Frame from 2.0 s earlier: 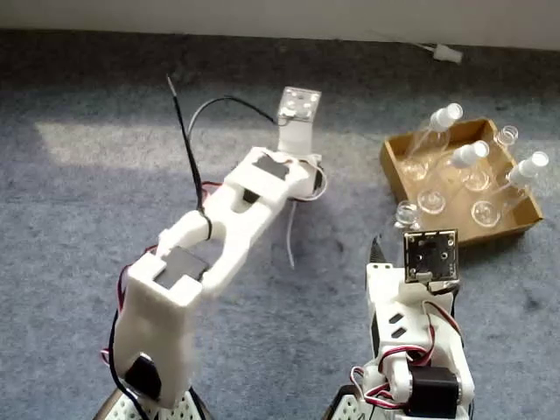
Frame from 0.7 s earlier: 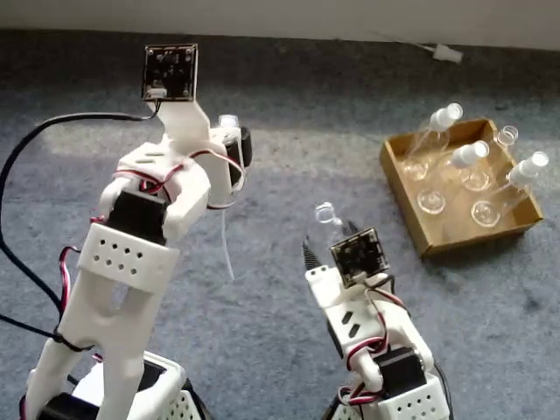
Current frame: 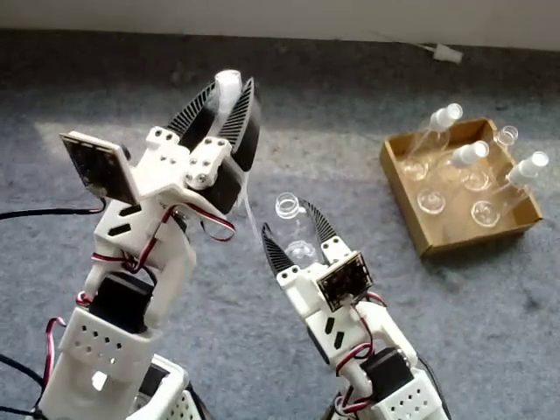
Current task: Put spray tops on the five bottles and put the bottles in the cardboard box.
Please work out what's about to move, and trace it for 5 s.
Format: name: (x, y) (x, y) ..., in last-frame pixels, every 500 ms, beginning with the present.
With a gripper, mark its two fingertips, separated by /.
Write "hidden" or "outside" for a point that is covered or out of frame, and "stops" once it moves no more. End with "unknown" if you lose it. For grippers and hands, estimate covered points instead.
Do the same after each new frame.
white spray top with tube: (230, 100) (291, 113) (294, 107) (297, 102) (304, 135) (312, 172) (300, 181) (299, 200) (304, 197) stops
clear plastic bottle: (296, 234) (297, 237) (297, 238) (297, 239) (304, 245) (312, 248) (315, 248) stops
left gripper: (216, 82)/(252, 78) (283, 92)/(323, 104) (287, 86)/(323, 96) (291, 80)/(324, 88) (297, 116)/(326, 126) (306, 156)/(334, 163) (299, 159)/(321, 164) (309, 171)/(323, 175) (313, 169)/(327, 173) (312, 168)/(326, 172) (313, 172)/(327, 177)
right gripper: (265, 223)/(303, 199) (265, 229)/(304, 205) (265, 231)/(304, 206) (264, 232)/(304, 207) (275, 237)/(317, 215) (285, 241)/(326, 220) (290, 242)/(330, 224) (297, 245)/(338, 228) (297, 244)/(338, 225) (295, 244)/(334, 223) (295, 244)/(334, 223)

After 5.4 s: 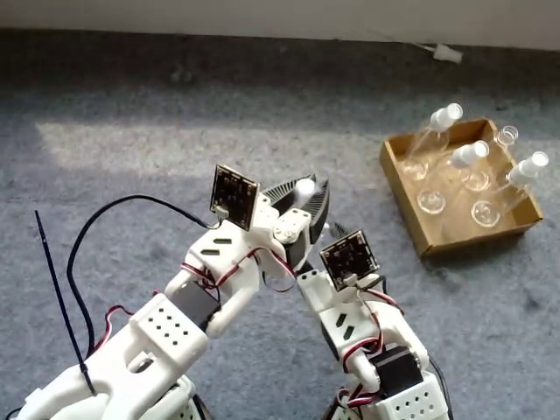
white spray top with tube: (305, 201) (309, 200) (314, 195) (340, 187) (373, 176) (411, 167) (460, 169) (496, 172) (524, 169) (531, 153) (538, 137)
clear plastic bottle: (318, 247) (320, 247) (321, 247) (343, 241) (371, 232) (403, 223) (441, 221) (467, 218) (485, 213) (493, 196) (501, 179)
left gripper: (314, 175)/(328, 180) (303, 182)/(334, 186) (298, 191)/(339, 206) (256, 200)/(279, 208) (196, 208)/(212, 211) (149, 221)/(163, 221) (160, 250)/(170, 249) stops
right gripper: (295, 244)/(334, 222) (297, 242)/(337, 221) (298, 240)/(339, 218) (318, 230)/(363, 216) (344, 214)/(393, 208) (374, 200)/(427, 200) (417, 193)/(471, 198) (456, 177)/(507, 189) (477, 171)/(531, 186) (482, 160)/(535, 173) (488, 149)/(539, 160)

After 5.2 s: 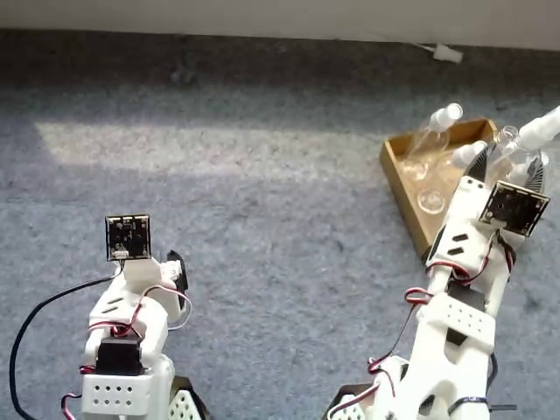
white spray top with tube: (541, 130) (518, 157) (506, 164) (506, 160) (510, 158) (512, 150) (506, 152) (499, 161) (492, 167) (492, 166) (486, 188)
clear plastic bottle: (504, 172) (484, 195) (475, 200) (476, 196) (479, 194) (482, 186) (478, 188) (471, 195) (466, 200) (466, 200) (462, 215)
clear bottle with spray top: (450, 178) (450, 178) (450, 178) (450, 178) (450, 178) (449, 176) (449, 169) (449, 165) (449, 163) (452, 159) (464, 169)
right gripper: (490, 144)/(541, 155) (471, 171)/(518, 184) (461, 181)/(505, 195) (462, 178)/(505, 192) (466, 173)/(509, 187) (468, 165)/(512, 180) (465, 167)/(507, 182) (459, 176)/(501, 190) (452, 182)/(492, 195) (452, 182)/(490, 194) (450, 192)/(490, 205)

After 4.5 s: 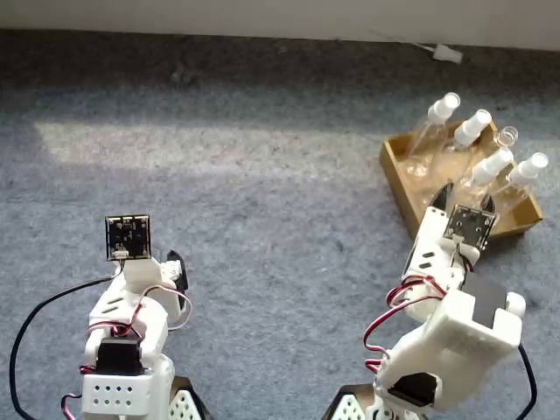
white spray top with tube: (492, 166) (486, 188) (484, 202) (490, 193) (495, 186) stops
clear plastic bottle: (466, 200) (462, 215) (460, 224) (463, 220) stops
clear bottle with spray top: (452, 159) (464, 169) (472, 174) stops
right gripper: (452, 182)/(490, 194) (450, 192)/(490, 205) (447, 201)/(491, 214) (446, 207)/(493, 222) (444, 212)/(496, 229) (444, 214)/(500, 232) (444, 215)/(504, 235) (451, 210)/(514, 230) (453, 207)/(520, 226) (439, 211)/(512, 226) (422, 216)/(502, 226)

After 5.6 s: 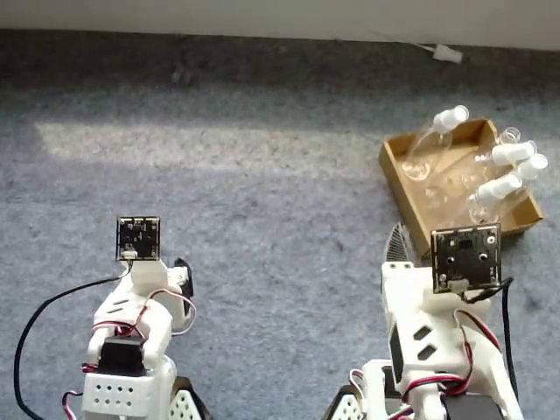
left gripper: (169, 259)/(179, 258) (169, 259)/(179, 258) (169, 260)/(179, 259) (170, 274)/(180, 274) (171, 295)/(181, 296) stops
right gripper: (401, 221)/(490, 226) (413, 241)/(510, 243) (399, 240)/(485, 240) (383, 248)/(454, 246) (366, 274)/(409, 271) (362, 283)/(382, 281) (361, 289)/(374, 288) (360, 292)/(372, 291) stops

